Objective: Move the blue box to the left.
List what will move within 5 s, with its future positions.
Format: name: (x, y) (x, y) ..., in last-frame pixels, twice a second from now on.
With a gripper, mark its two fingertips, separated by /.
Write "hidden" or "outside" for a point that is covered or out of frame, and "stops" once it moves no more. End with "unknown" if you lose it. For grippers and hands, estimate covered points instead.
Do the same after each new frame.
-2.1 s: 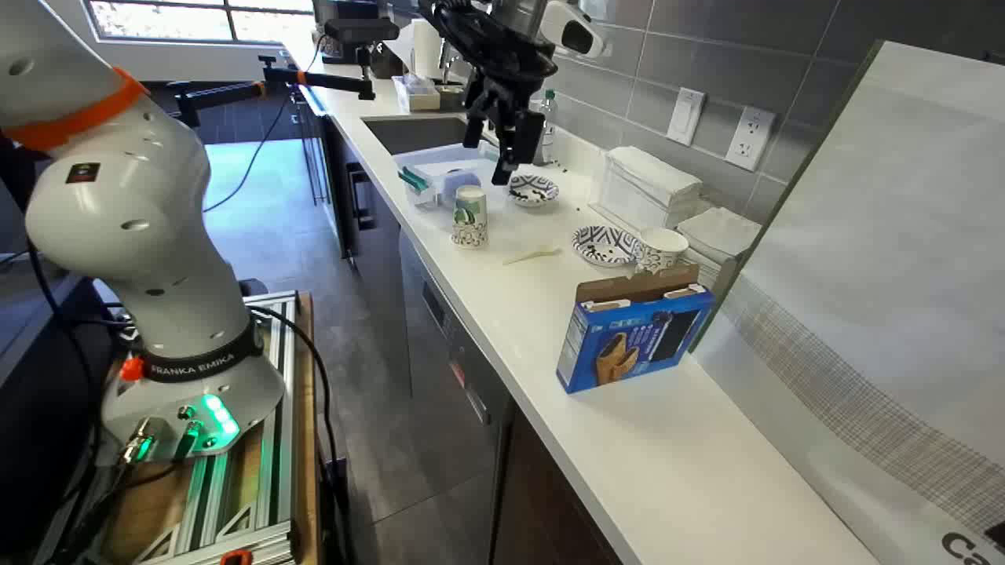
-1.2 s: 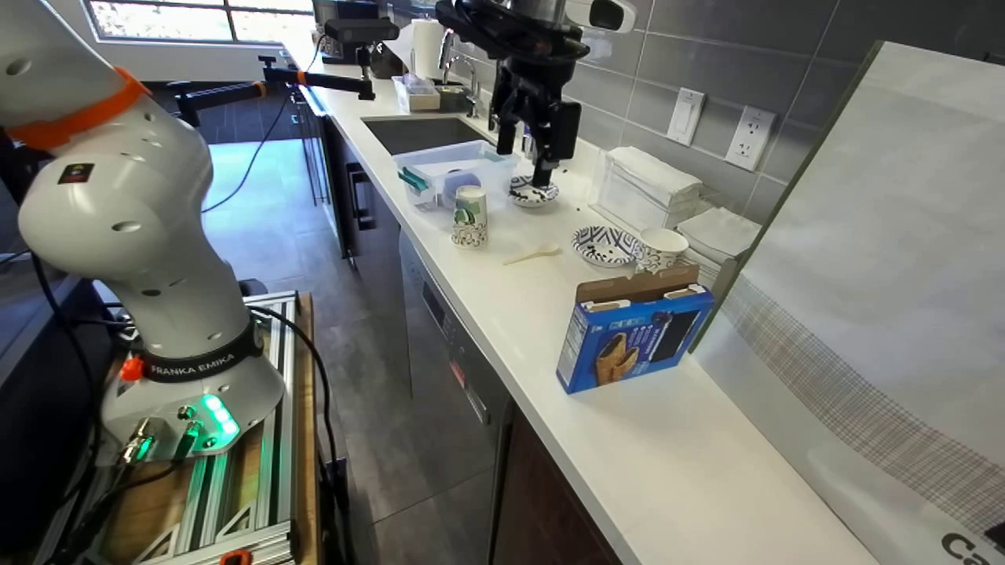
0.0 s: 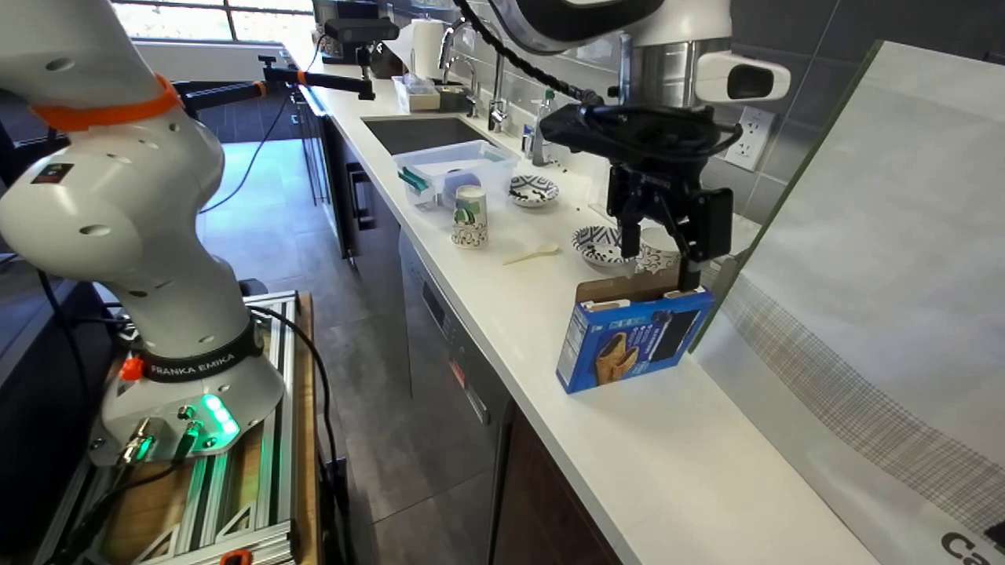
blue snack box: (631, 333) (631, 333) (631, 333) (631, 333) (632, 334) (634, 332) (636, 330) (637, 330) (634, 329) (616, 326) (591, 322)
gripper: (687, 288)/(632, 259) (689, 321)/(639, 288) (674, 334)/(643, 303) (668, 329)/(642, 296) (656, 330)/(638, 306) (655, 328)/(642, 310) (651, 316)/(651, 315) (651, 310)/(650, 310) (646, 303)/(645, 302) (623, 287)/(622, 286) (579, 278)/(579, 278)

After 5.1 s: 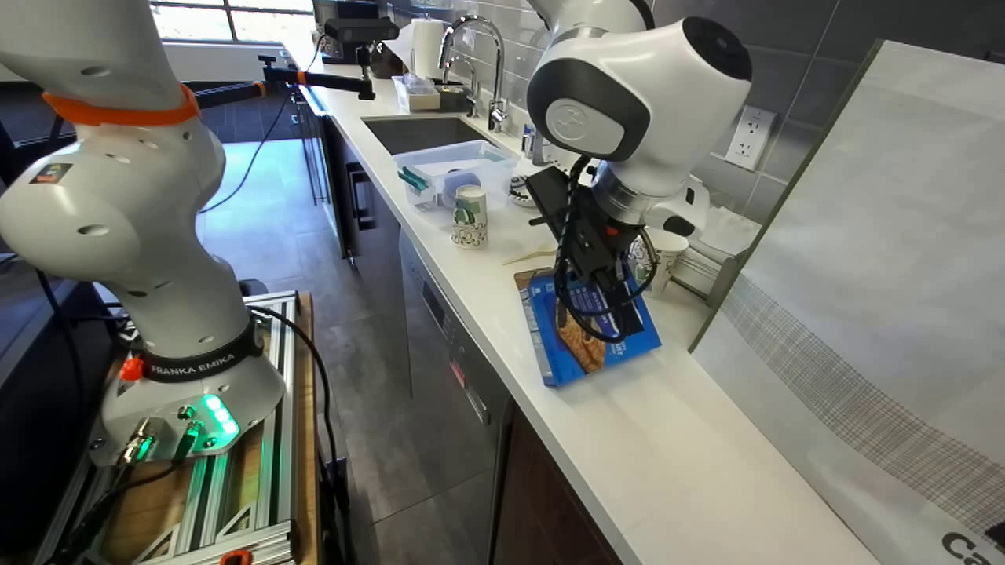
blue snack box: (587, 322) (564, 319) (562, 319) (578, 321) (599, 326) (613, 339) (620, 322) (618, 302) (619, 314) (622, 324) (623, 326)
gripper: (575, 279)/(574, 278) (546, 279)/(546, 279) (545, 280)/(545, 279) (579, 283)/(579, 282) (617, 295)/(616, 294) (623, 309)/(623, 309) (633, 288)/(632, 287) (626, 271)/(625, 271) (623, 292)/(623, 291) (631, 310)/(625, 300) (647, 317)/(622, 280)

